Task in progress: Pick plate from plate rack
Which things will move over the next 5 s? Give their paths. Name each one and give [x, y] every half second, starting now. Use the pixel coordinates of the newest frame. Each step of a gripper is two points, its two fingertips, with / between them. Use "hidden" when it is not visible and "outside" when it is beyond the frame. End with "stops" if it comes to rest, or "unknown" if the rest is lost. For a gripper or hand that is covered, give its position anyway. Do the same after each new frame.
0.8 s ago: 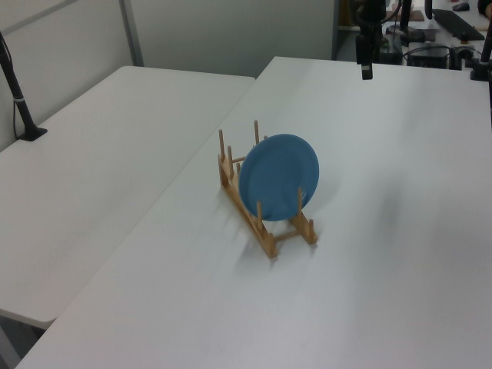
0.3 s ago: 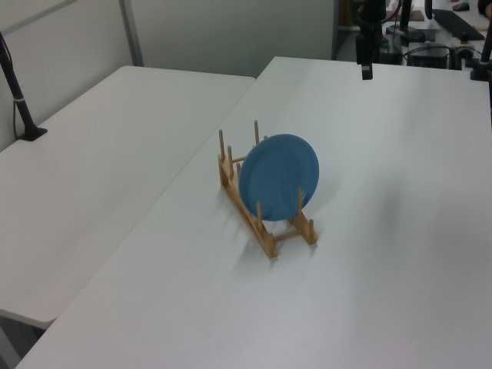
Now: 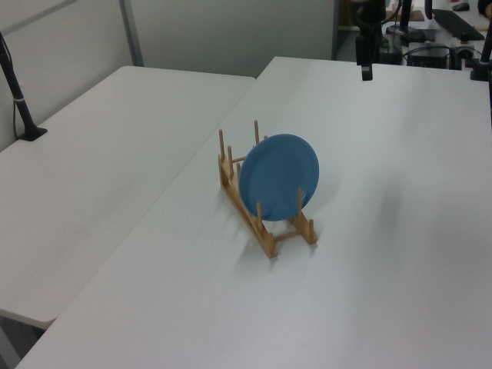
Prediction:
blue plate: [278, 178] [278, 178] [278, 178] [278, 178] [278, 178] [278, 178] [276, 179] [270, 166] [258, 135] [266, 108] [334, 126]
gripper: [376, 64]/[368, 80] [348, 63]/[342, 80] [308, 79]/[307, 97] [290, 100]/[291, 121] [285, 120]/[286, 140] [282, 130]/[284, 143] [282, 142]/[283, 144] [279, 131]/[280, 133] [273, 97]/[272, 99] [286, 80]/[285, 81] [349, 100]/[348, 101]

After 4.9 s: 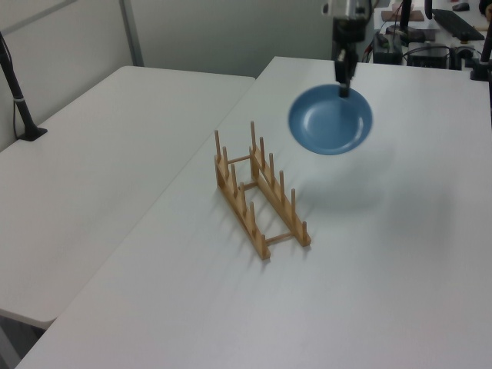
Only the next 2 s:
blue plate: [331, 120] [354, 158] [371, 161] stops
gripper: [343, 96]/[342, 96] [366, 135]/[365, 135] [377, 141]/[377, 142] [386, 141]/[384, 152] [371, 114]/[364, 129]

